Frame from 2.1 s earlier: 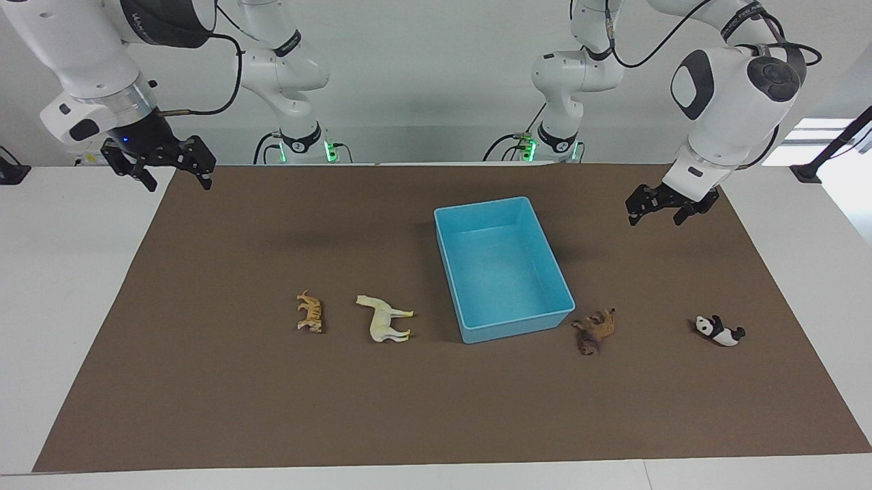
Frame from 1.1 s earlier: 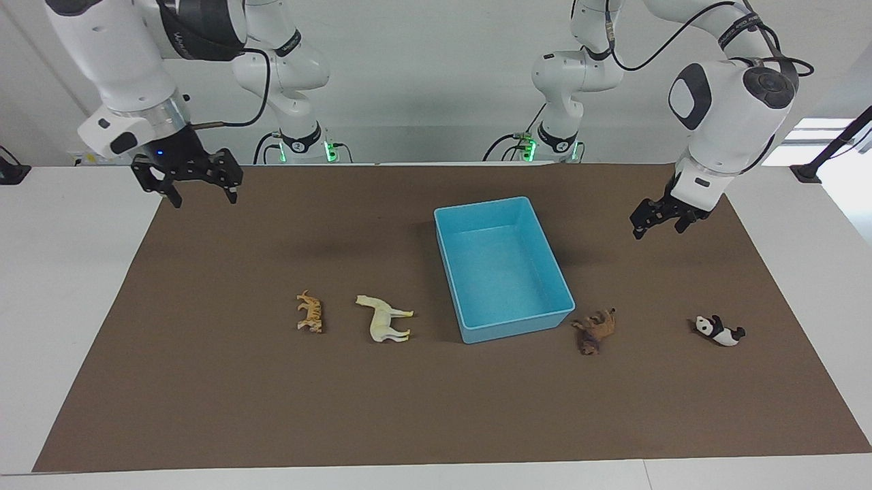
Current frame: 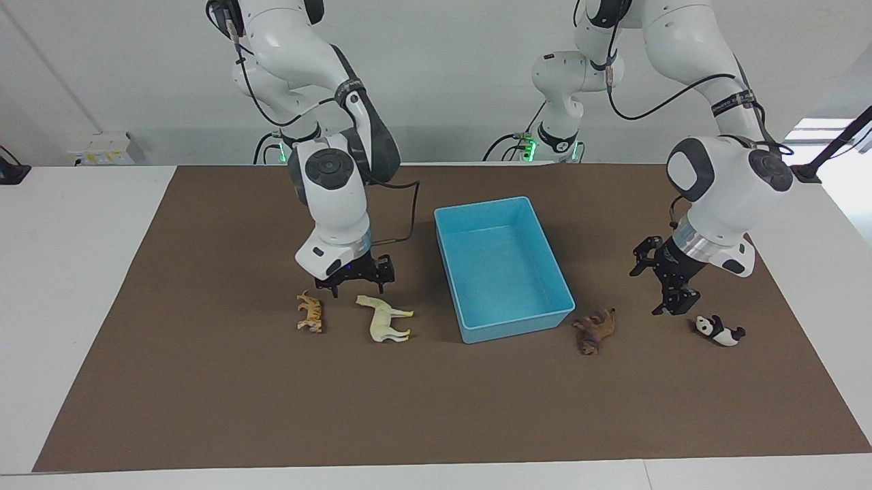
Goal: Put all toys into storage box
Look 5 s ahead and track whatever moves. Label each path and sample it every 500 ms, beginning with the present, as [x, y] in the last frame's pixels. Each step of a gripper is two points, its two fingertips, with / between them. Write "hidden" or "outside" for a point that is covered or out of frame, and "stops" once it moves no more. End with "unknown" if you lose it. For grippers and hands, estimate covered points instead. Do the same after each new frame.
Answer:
cream toy horse: [383, 318] [383, 318] [383, 318] [383, 318] [383, 320] [384, 321] [384, 321] [371, 338] [389, 332] [450, 291] [502, 276]
brown toy lion: [594, 331] [594, 331] [594, 331] [591, 329] [598, 330] [597, 319] [510, 286] [488, 289] [489, 289] [487, 289] [482, 291]
robot's left gripper: [657, 313]/[635, 278] [635, 338]/[603, 309] [616, 341]/[586, 313] [606, 336]/[583, 315] [614, 336]/[595, 319] [616, 331]/[596, 311] [523, 290]/[513, 268] [561, 287]/[554, 252] [696, 287]/[699, 256] [714, 321]/[727, 293] [717, 343]/[730, 317]
robot's right gripper: [339, 295]/[380, 292] [356, 310]/[395, 310] [357, 313]/[396, 313] [358, 314]/[396, 314] [357, 317]/[395, 317] [361, 319]/[397, 319] [366, 317]/[400, 317] [352, 348]/[370, 348] [350, 349]/[368, 350] [477, 263]/[497, 262] [511, 246]/[534, 244]

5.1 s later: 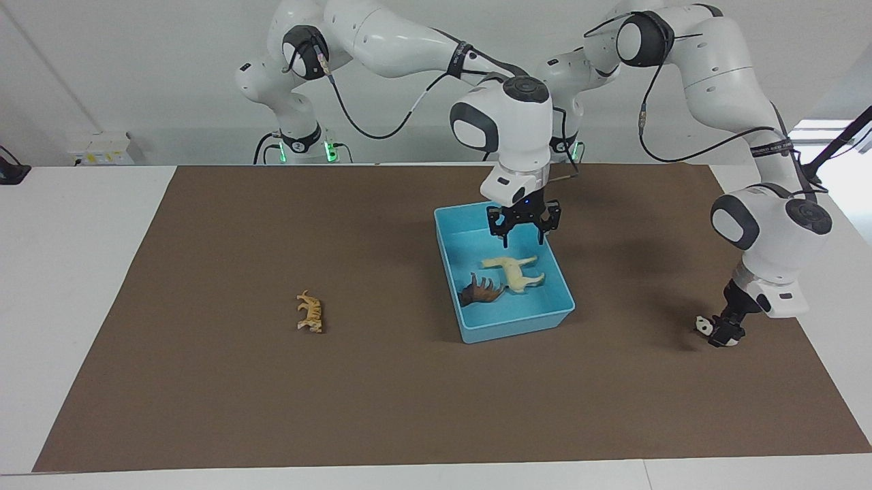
orange toy tiger: [311, 313] [311, 313] [311, 313] [311, 313] [311, 315] [313, 318] [326, 318] [397, 288] [484, 247] [505, 237] [501, 240]
brown toy lion: [481, 291] [487, 312] stops
toy panda: [718, 331] [717, 329] [714, 326] [625, 277] [552, 290] [498, 301] stops
robot's left gripper: [717, 344]/[728, 318] [705, 340]/[717, 316] [702, 331]/[711, 315] [613, 282]/[623, 264] [513, 279]/[524, 264] [533, 265]/[551, 239] [625, 241]/[655, 222] [639, 217]/[677, 205] [640, 203]/[680, 199] [641, 204]/[681, 201] [639, 190]/[679, 187]
robot's right gripper: [507, 246]/[537, 244] [454, 259]/[498, 261] [311, 325]/[357, 330] [280, 332]/[320, 336] [294, 327]/[332, 329] [297, 325]/[332, 325] [314, 322]/[337, 322] [370, 294]/[395, 294] [482, 246]/[506, 244] [494, 240]/[522, 240] [471, 244]/[511, 247]

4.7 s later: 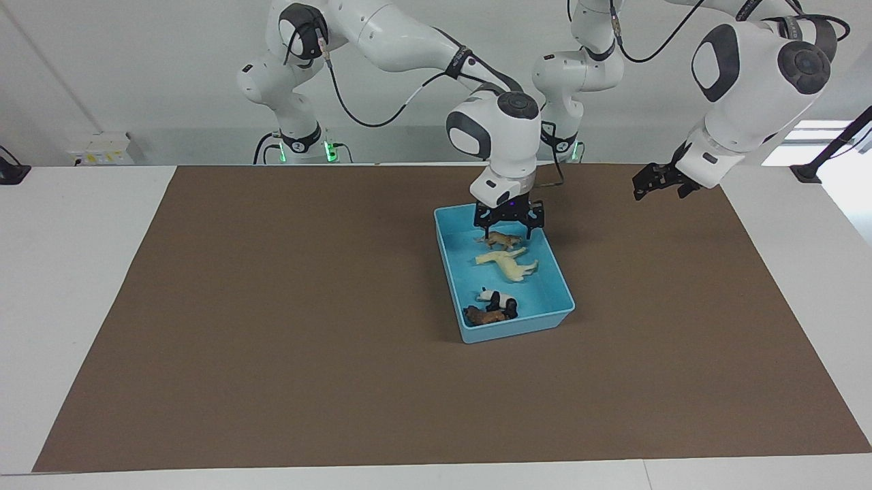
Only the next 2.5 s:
robot's right gripper: [488, 237]/[526, 238] [423, 254]/[467, 256] [282, 283]/[332, 283] [178, 272]/[230, 277] [161, 196]/[213, 200] [164, 173]/[213, 175]

